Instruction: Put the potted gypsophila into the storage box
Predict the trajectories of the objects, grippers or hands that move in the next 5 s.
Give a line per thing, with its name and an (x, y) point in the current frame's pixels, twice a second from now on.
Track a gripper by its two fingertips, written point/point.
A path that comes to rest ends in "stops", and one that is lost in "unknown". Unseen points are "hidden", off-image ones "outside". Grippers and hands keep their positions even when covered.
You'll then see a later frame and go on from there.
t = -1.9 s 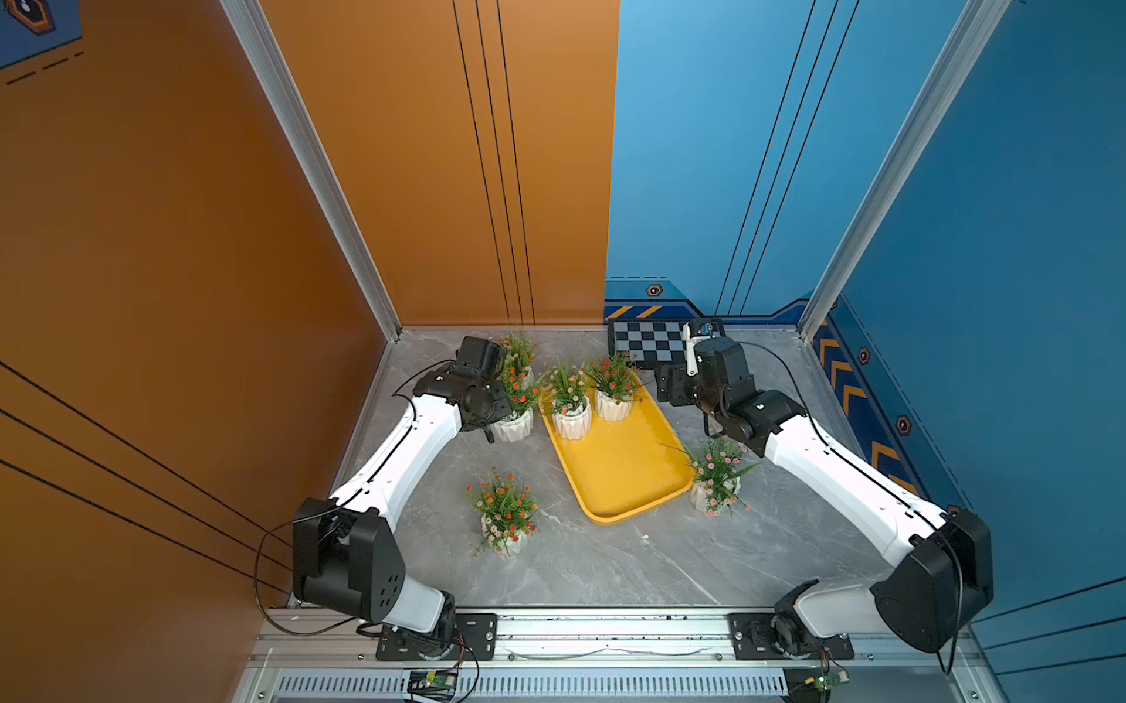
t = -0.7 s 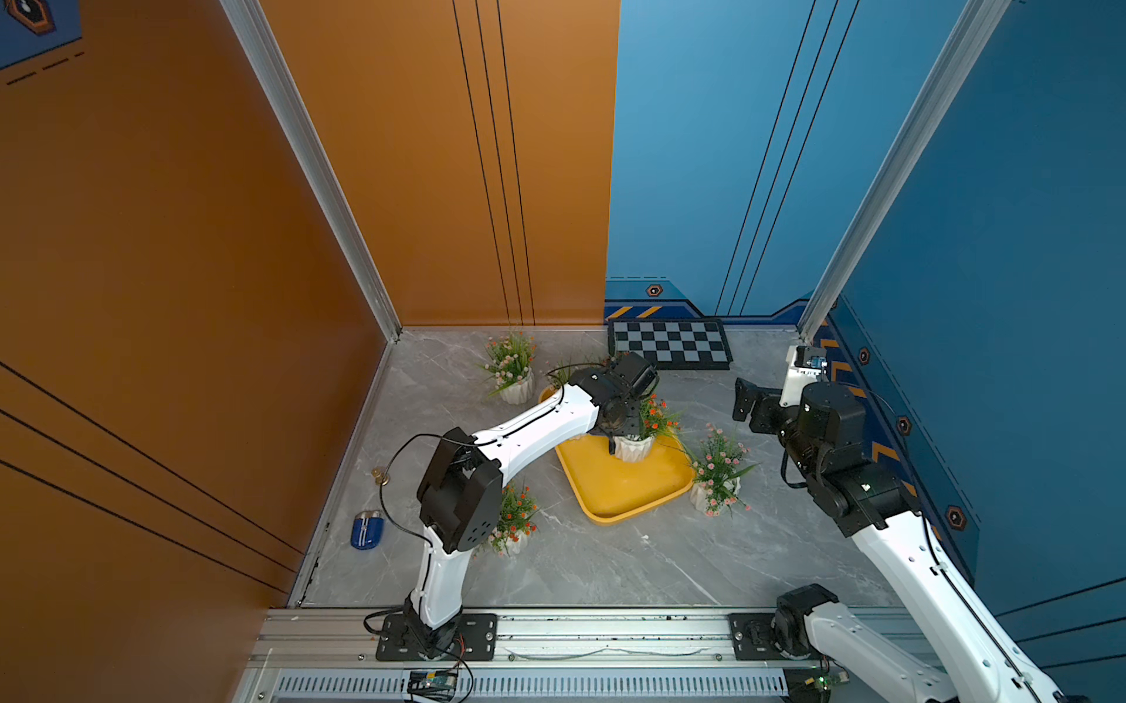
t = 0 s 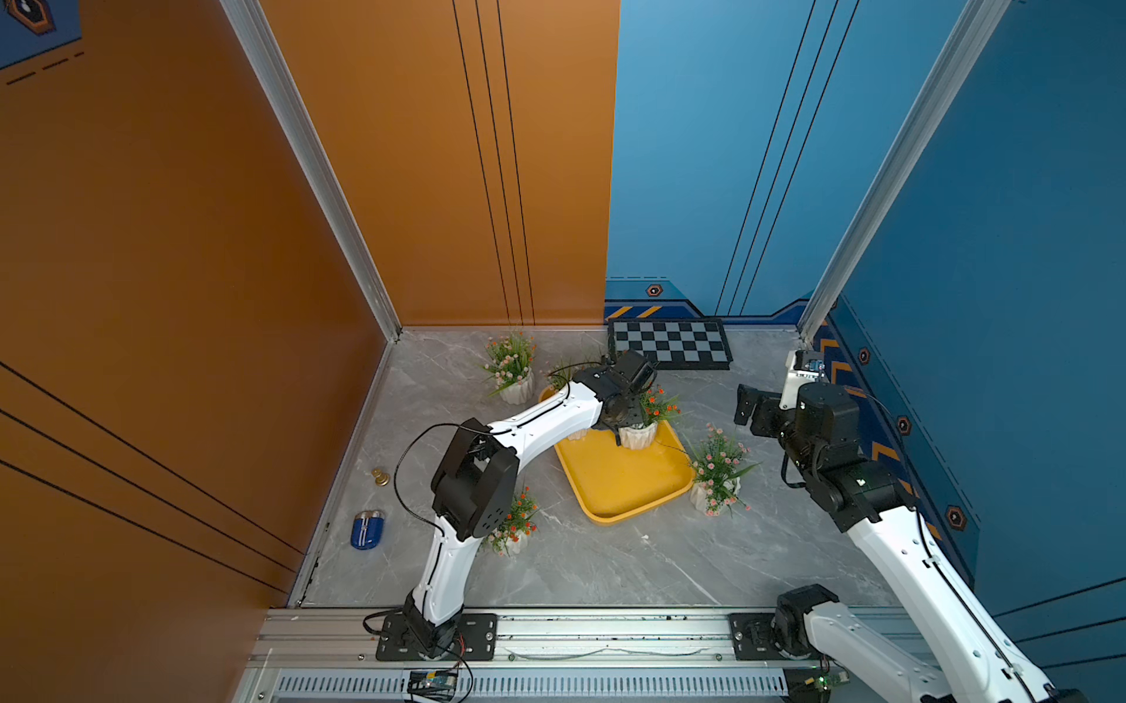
white pot with pale flowers: (512, 367) (512, 367) (512, 367) (512, 367) (512, 367) (515, 367) (515, 367) (524, 373) (517, 369) (566, 395) (603, 441)
robot's left gripper: (618, 415)/(623, 414) (604, 405)/(623, 403) (484, 390)/(508, 381) (451, 422)/(471, 411) (479, 386)/(496, 375) (489, 385)/(505, 375) (499, 377)/(503, 375) (507, 378)/(510, 377) (489, 371)/(493, 370) (539, 400)/(543, 400) (580, 440)/(584, 440)
robot's right gripper: (740, 387)/(793, 394) (736, 388)/(787, 394) (699, 374)/(748, 376) (647, 364)/(693, 356) (637, 357)/(683, 348) (637, 352)/(683, 344) (639, 351)/(686, 343) (643, 355)/(691, 347) (665, 364)/(715, 356) (686, 375)/(738, 367) (702, 384)/(755, 378)

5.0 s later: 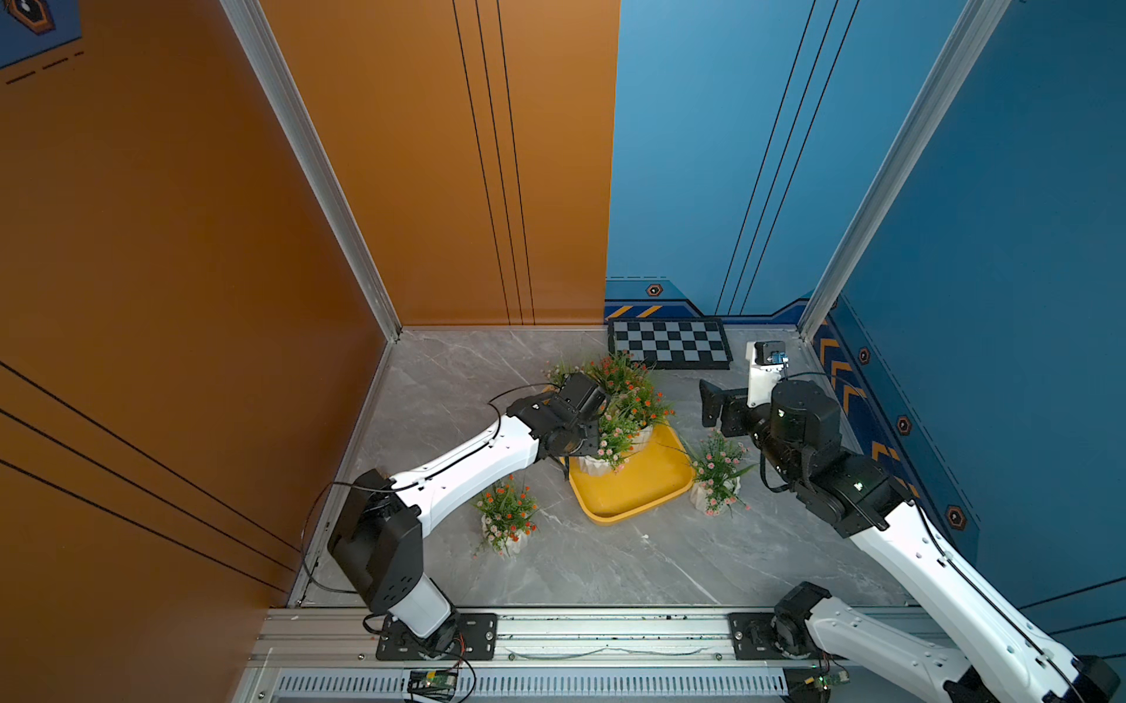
white pot with red flowers: (505, 515) (505, 515) (505, 515) (505, 515) (505, 515) (509, 515) (510, 515) (510, 513) (520, 497) (590, 470) (647, 452)
robot's left gripper: (579, 439)/(583, 439) (577, 431)/(581, 431) (570, 425)/(585, 423) (491, 428)/(515, 422) (423, 511)/(447, 495) (458, 530)/(482, 518) (467, 531)/(487, 520) (482, 519)/(487, 517) (490, 498)/(494, 496) (565, 461)/(570, 461) (622, 444)/(626, 445)
robot's right gripper: (701, 383)/(755, 377) (706, 385)/(760, 380) (700, 387)/(754, 382) (669, 394)/(721, 382) (626, 410)/(674, 388) (620, 410)/(667, 388) (616, 413)/(662, 391) (617, 412)/(663, 391) (627, 402)/(675, 381) (692, 378)/(746, 369) (714, 401)/(768, 394)

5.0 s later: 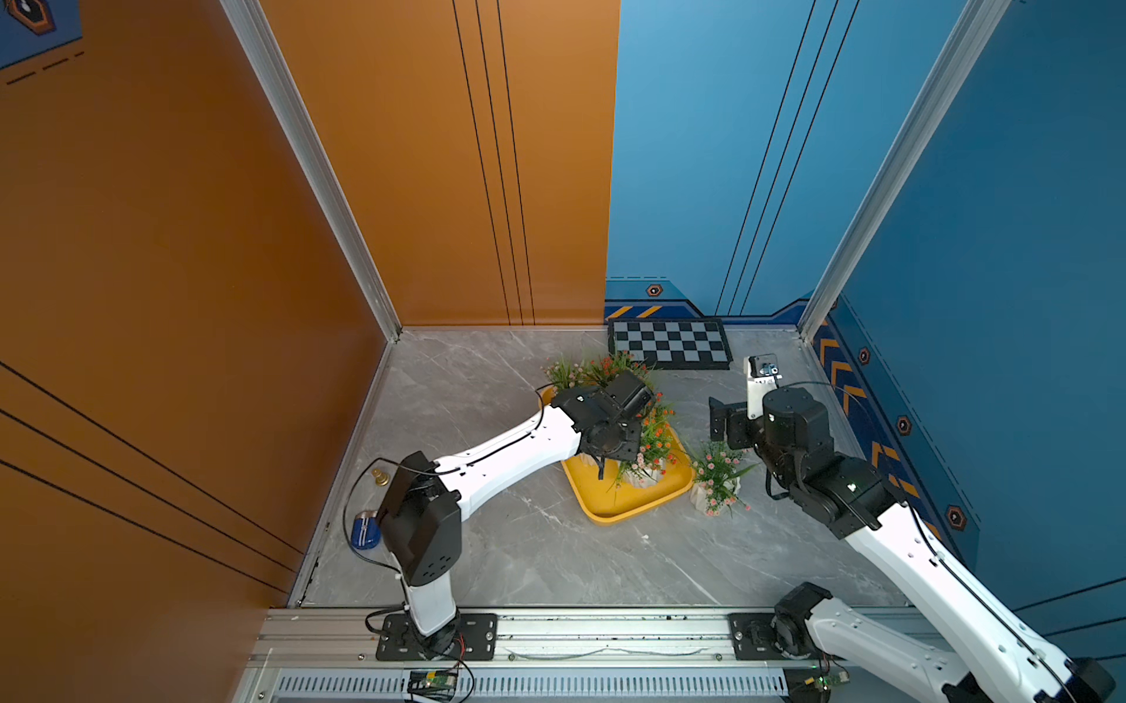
white pot with pink flowers: (716, 476) (716, 476) (716, 476) (716, 476) (716, 476) (716, 476) (716, 476) (723, 476) (769, 448) (767, 438) (674, 476)
robot's left gripper: (619, 444)/(624, 445) (638, 444)/(642, 445) (638, 444)/(648, 447) (628, 424)/(650, 430) (555, 407)/(588, 413) (527, 420)/(563, 423) (520, 425)/(556, 426) (515, 427)/(551, 428) (511, 424)/(547, 424) stops
robot's right gripper: (711, 400)/(765, 393) (770, 413)/(825, 427) (770, 455)/(819, 477) (755, 473)/(795, 491) (738, 478)/(767, 490) (732, 483)/(751, 489) (733, 483)/(738, 485) (747, 483)/(751, 484) (795, 457)/(799, 458) (787, 441)/(791, 443) (692, 472)/(696, 473)

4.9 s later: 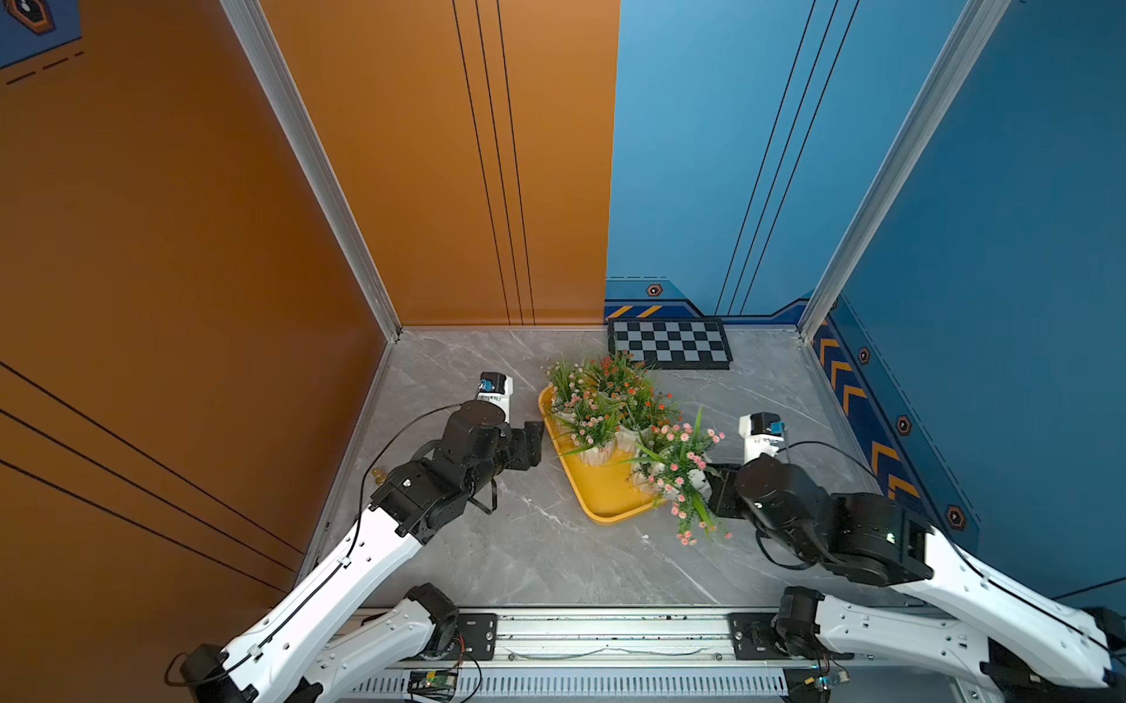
white pot with pink flowers: (683, 475) (638, 479) (614, 480) (616, 472) (616, 472) (613, 473) stops
robot's left gripper: (506, 423)/(542, 426) (495, 428)/(531, 431) (480, 430)/(517, 432) (474, 435)/(511, 436) (473, 438)/(509, 438) (470, 438)/(506, 436) (466, 435)/(502, 431) (469, 427)/(507, 421) (450, 407)/(496, 398) (413, 434)/(460, 425) (423, 437)/(467, 429)
robot's right gripper: (707, 468)/(711, 469) (654, 476)/(658, 476) (627, 487)/(630, 489) (635, 475)/(638, 478) (633, 485)/(635, 487) (630, 481)/(638, 490) (621, 456)/(640, 472) (637, 395)/(684, 406) (780, 375)/(830, 399) (797, 419)/(842, 445) (761, 426)/(803, 443)

